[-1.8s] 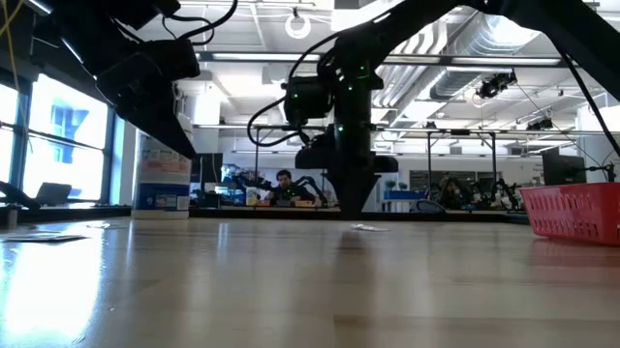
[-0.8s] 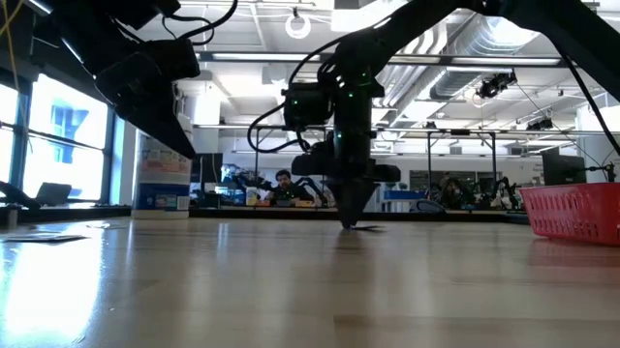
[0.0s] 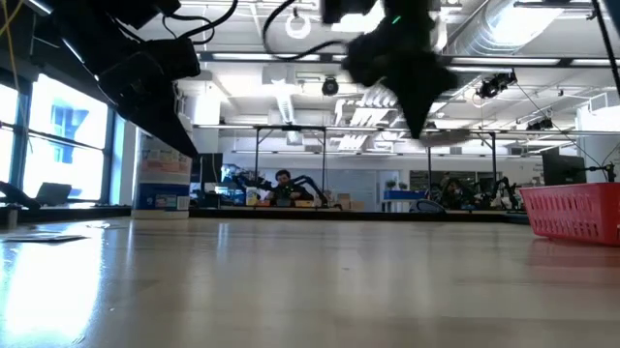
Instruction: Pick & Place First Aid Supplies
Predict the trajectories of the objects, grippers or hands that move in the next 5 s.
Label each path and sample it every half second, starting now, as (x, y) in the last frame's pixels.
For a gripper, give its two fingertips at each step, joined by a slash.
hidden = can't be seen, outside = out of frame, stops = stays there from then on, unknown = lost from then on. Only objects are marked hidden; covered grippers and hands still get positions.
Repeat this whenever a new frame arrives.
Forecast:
small white packet: (105, 226) (105, 226) (105, 226) (105, 226) (105, 226) (105, 226) (109, 227) (131, 228) (154, 228) (168, 229) (203, 231)
robot's left gripper: (194, 150)/(194, 150) (218, 129)/(218, 129) (224, 123)/(224, 122) (224, 122)/(224, 122) (193, 148)/(193, 148) (111, 191)/(111, 191) (113, 212)/(113, 212) (159, 218)/(159, 218) (175, 188)/(175, 188) (147, 207)/(147, 207) (170, 224)/(170, 224)
robot's right gripper: (417, 142)/(417, 142) outside outside outside (383, 59)/(383, 61) (320, 107)/(320, 107) (318, 104)/(318, 104) (317, 102)/(317, 102) (315, 99)/(315, 99) (312, 94)/(312, 94) (312, 93)/(312, 93)

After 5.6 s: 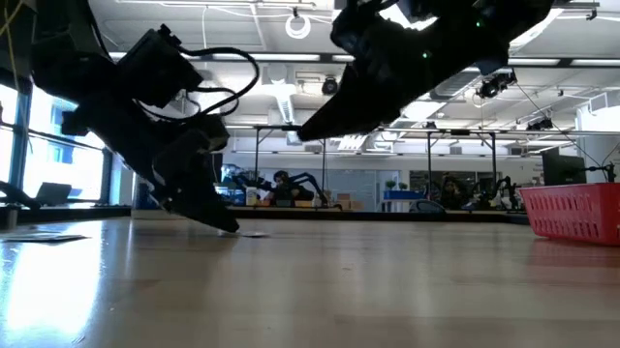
small white packet: (244, 234) (266, 237) (267, 238) (259, 237) (250, 237) (250, 232) (261, 218) (290, 175) (483, 123) hidden hidden
robot's left gripper: (226, 232)/(226, 232) (251, 213)/(251, 213) (235, 119)/(235, 119) (221, 135)/(221, 135) (220, 136)/(220, 136) (218, 137)/(218, 137) (218, 138)/(218, 138) (216, 139)/(216, 139) (216, 140)/(216, 140) (228, 128)/(228, 128) (230, 126)/(230, 126)
robot's right gripper: (299, 134)/(299, 135) (270, 177)/(274, 175) (268, 205)/(272, 203) (257, 229)/(259, 225) (241, 226)/(244, 222) (255, 257)/(257, 253) (263, 250)/(263, 250) (263, 181)/(263, 181) (418, 132)/(418, 132) outside outside

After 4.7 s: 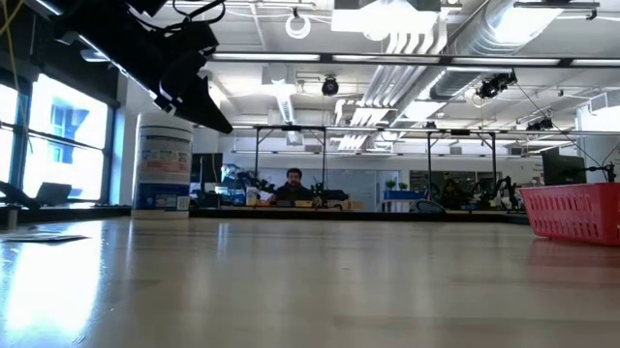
flat grey-white packet: (45, 238) (45, 238) (45, 238) (45, 238) (45, 238) (45, 238) (43, 238) (40, 237) (62, 227) (123, 201) (183, 171)
robot's left gripper: (229, 127)/(229, 127) (230, 126)/(230, 126) (230, 126)/(230, 126) (231, 125)/(231, 125) (174, 170)/(175, 168) (44, 192)/(45, 188) (40, 197)/(54, 192) (33, 223)/(48, 221) (42, 231)/(50, 230) (96, 212)/(96, 212) (225, 141)/(225, 141)
robot's right gripper: outside outside outside outside (357, 115)/(357, 116) (324, 144)/(324, 144) (331, 153)/(331, 153) (330, 150)/(330, 150) (328, 148)/(328, 148) (330, 144)/(330, 144) (298, 116)/(301, 122)

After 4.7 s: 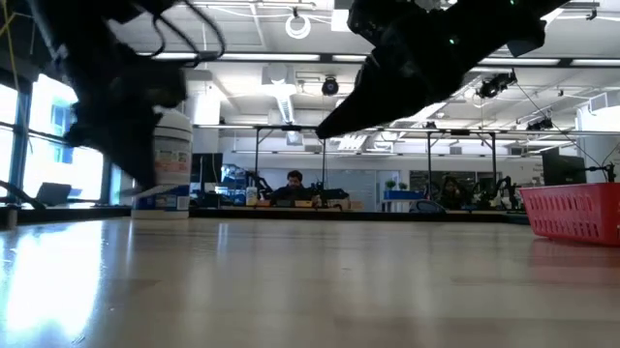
flat grey-white packet: (147, 190) (207, 158) (266, 126) (281, 124) (309, 138) (411, 159) (531, 180) (603, 193) hidden hidden hidden
robot's left gripper: (152, 182)/(152, 182) (246, 133)/(246, 133) (274, 116)/(274, 116) (275, 115)/(275, 115) (249, 98)/(257, 93) (236, 87)/(244, 83) (234, 90)/(241, 86) (233, 89)/(241, 86) (206, 91)/(201, 79) (30, 152)/outside outside
robot's right gripper: (318, 134)/(318, 134) (290, 113)/(299, 128) (277, 95)/(288, 114) (284, 111)/(285, 112) (290, 119)/(290, 120) (478, 130)/(479, 130) (604, 178)/(604, 178) (605, 192)/(606, 195) (467, 80)/(468, 86) (391, 25)/(389, 33) (395, 41)/(393, 49)

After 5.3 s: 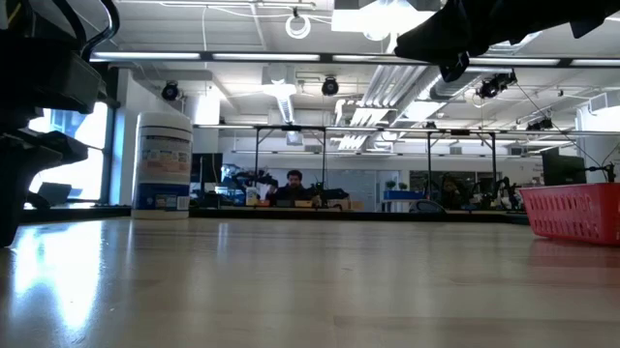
red and white packet: hidden hidden (170, 130) (262, 15) (274, 4) (280, 0) hidden (300, 94) hidden hidden hidden
robot's left gripper: (0, 242)/outside (17, 241)/(13, 242) (209, 117)/(209, 117) outside outside outside outside outside (268, 72)/(256, 52) (264, 86)/(254, 69) (266, 87)/(256, 72)
robot's right gripper: (395, 43)/(394, 50) (395, 42)/(394, 50) (370, 53)/(365, 62) (320, 35)/(308, 63) outside/(278, 28) outside outside (279, 72)/(279, 72) (499, 129)/(499, 129) outside outside

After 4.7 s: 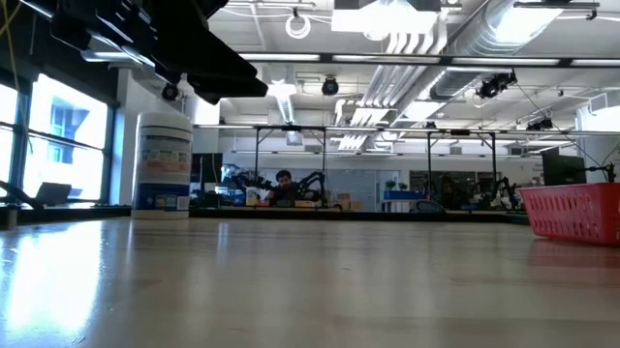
robot's left gripper: (265, 86)/(256, 71) (266, 87)/(257, 72) (267, 88)/(260, 74) (254, 41)/(244, 13) (112, 51)/outside outside outside outside outside outside (86, 159)/(86, 158)
robot's right gripper: outside outside outside (419, 8)/(419, 9) (352, 4)/(352, 4) (312, 6)/(312, 6) (311, 4)/(312, 8) (310, 9)/(313, 18) (311, 14)/(313, 22) (313, 25)/(317, 32) (333, 15)/(336, 22)

